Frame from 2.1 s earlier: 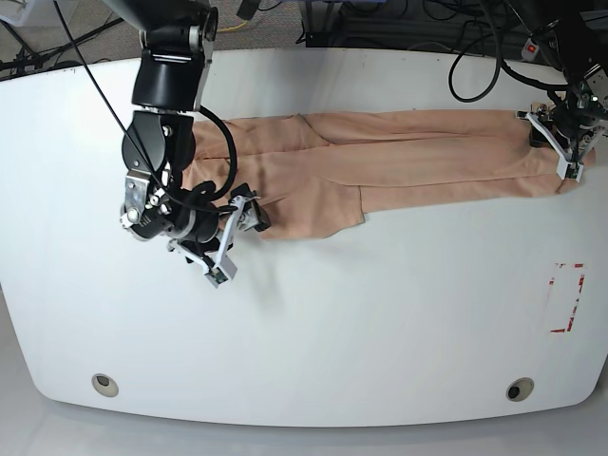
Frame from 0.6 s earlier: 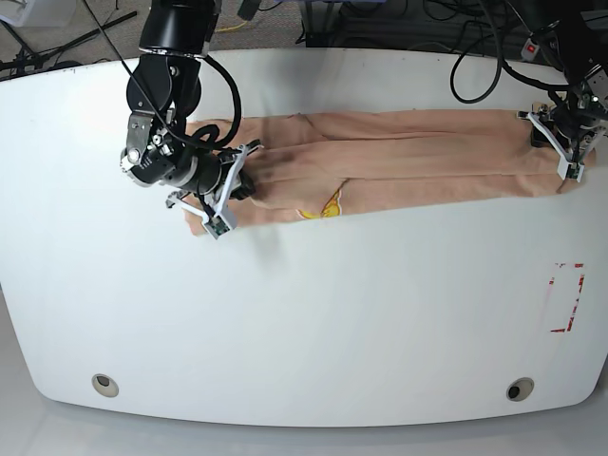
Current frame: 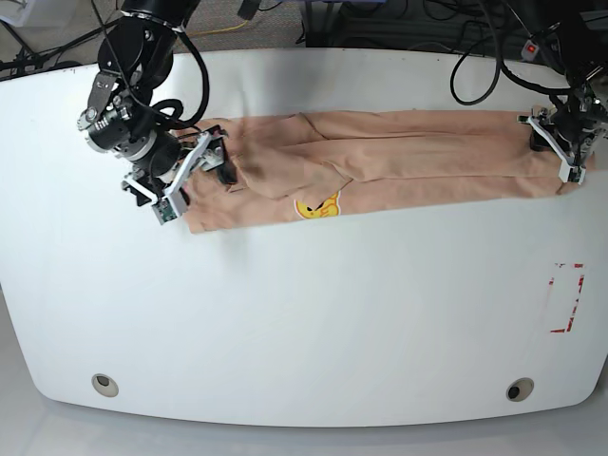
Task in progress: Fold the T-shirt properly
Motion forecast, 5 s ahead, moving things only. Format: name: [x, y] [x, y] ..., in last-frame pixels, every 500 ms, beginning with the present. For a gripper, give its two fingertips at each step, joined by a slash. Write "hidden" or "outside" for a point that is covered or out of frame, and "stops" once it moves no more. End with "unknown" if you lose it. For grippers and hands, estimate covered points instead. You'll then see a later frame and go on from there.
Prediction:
peach T-shirt: [369, 165] [369, 166] [370, 167] [371, 167] [370, 166] [362, 166] [342, 168] [330, 169] stops
robot's left gripper: [555, 157]/[537, 154] [570, 179]/[545, 176] [602, 153]/[585, 160] [586, 163]/[570, 171] [575, 163]/[568, 165] [577, 170]/[574, 170] [479, 175]/[476, 173] [422, 185]/[419, 183] [393, 193]/[367, 171] [487, 210]/[458, 194] [499, 174]/[472, 163]
robot's right gripper: [230, 182]/[189, 198] [281, 155]/[255, 165] [283, 159]/[258, 169] [282, 157]/[257, 168] [281, 156]/[256, 166] [282, 155]/[257, 166] [283, 154]/[258, 164] [283, 154]/[258, 164] [281, 153]/[255, 164] [220, 179]/[195, 184] [184, 182]/[158, 177]

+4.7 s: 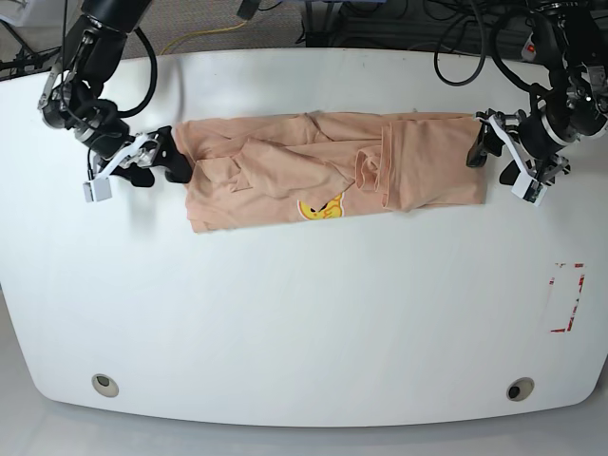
peach T-shirt: [326, 168] [326, 168] [335, 166] [349, 172] [370, 179] [393, 178] [396, 180] [398, 180] [402, 179] stops
robot's left gripper: [500, 189]/[472, 174] [488, 167]/[462, 157] [491, 160]/[466, 151] [480, 166]/[456, 159] [462, 164]/[444, 158] [458, 164]/[441, 158] [458, 164]/[441, 158] [475, 172]/[457, 167] [484, 170]/[466, 166] [535, 154]/[517, 151] [562, 147]/[543, 144]
robot's right gripper: [185, 183]/[154, 185] [205, 188]/[179, 183] [242, 192]/[228, 187] [230, 192]/[228, 192] [338, 189]/[336, 190] [417, 191]/[414, 192] [445, 188]/[432, 197] [475, 177]/[446, 199] [472, 165]/[445, 190] [453, 176]/[424, 203] [451, 166]/[421, 194]

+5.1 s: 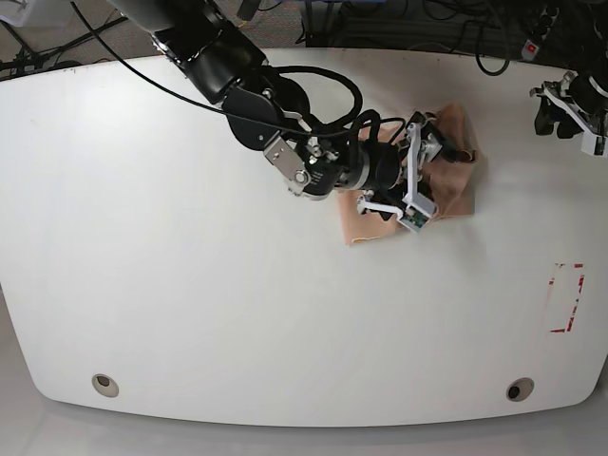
peach T-shirt: [406, 176] [406, 176] [407, 176] [409, 176] [409, 176] [409, 176] [409, 176] [411, 175] [414, 174] [417, 175] [421, 176]
robot's left gripper: [562, 143]/[544, 140] [564, 137]/[546, 134] [563, 135]/[545, 131] [563, 130]/[545, 127] [563, 132]/[545, 129] [562, 132]/[544, 129] [562, 132]/[544, 129] [563, 132]/[545, 129] [570, 157]/[551, 151] [489, 179]/[470, 166] [483, 164]/[465, 153]
robot's right gripper: [455, 162]/[427, 192] [436, 142]/[409, 171] [470, 180]/[444, 204] [489, 233]/[467, 247] [457, 159]/[437, 177] [452, 160]/[432, 182] [441, 155]/[420, 173] [477, 213]/[455, 229] [471, 220]/[450, 236] [370, 242]/[347, 252] [341, 233]/[319, 243]

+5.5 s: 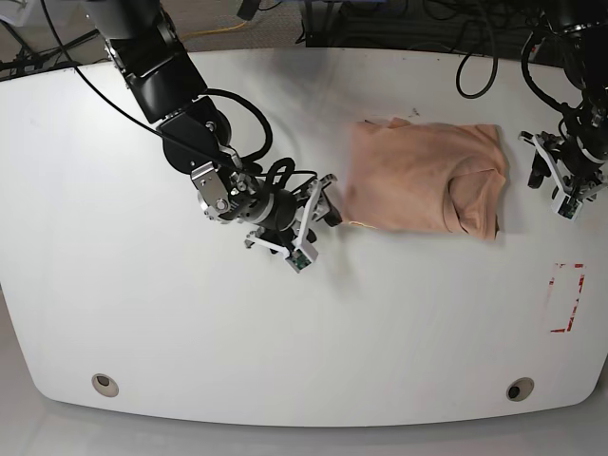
peach T-shirt: [425, 177] [424, 179] [423, 179] [422, 174] [421, 171] [421, 171] [421, 170] [503, 183] [606, 145] stops
robot's left gripper: [550, 201]/[530, 191] [514, 155]/[495, 146] [481, 161]/[462, 152] [501, 211]/[483, 203] [548, 247]/[528, 237] [449, 206]/[423, 186] [426, 182]/[397, 170] [521, 182]/[495, 175] outside outside/[602, 207] [512, 206]/[488, 197]
robot's right gripper: [337, 226]/[316, 239] [386, 235]/[365, 250] [351, 219]/[332, 236] [346, 155]/[328, 175] [394, 149]/[375, 168] [333, 172]/[312, 188] [281, 202]/[259, 212] [267, 203]/[244, 212] [273, 208]/[251, 218] [257, 215]/[234, 227] [235, 215]/[209, 227]

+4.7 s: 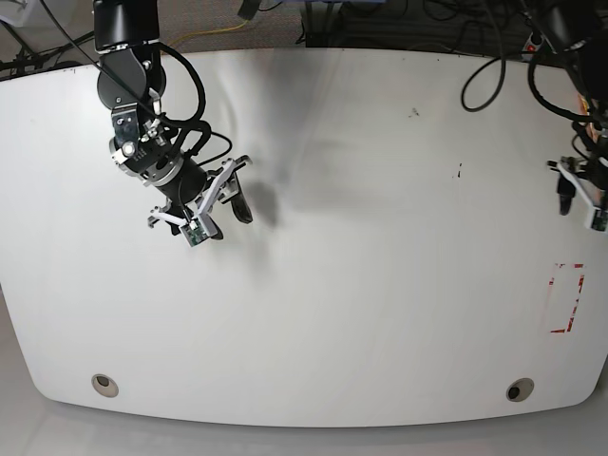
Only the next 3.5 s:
robot's left gripper: [590, 221]/[561, 213] [496, 182]/[471, 175] [451, 87]/[433, 83] outside outside outside [444, 4]/[432, 4] [433, 5]/[420, 6]
robot's right gripper: [245, 221]/[220, 234] [221, 196]/[194, 205] [194, 111]/[168, 117] [196, 12]/[172, 16] outside outside [223, 16]/[203, 15] [226, 14]/[206, 14]

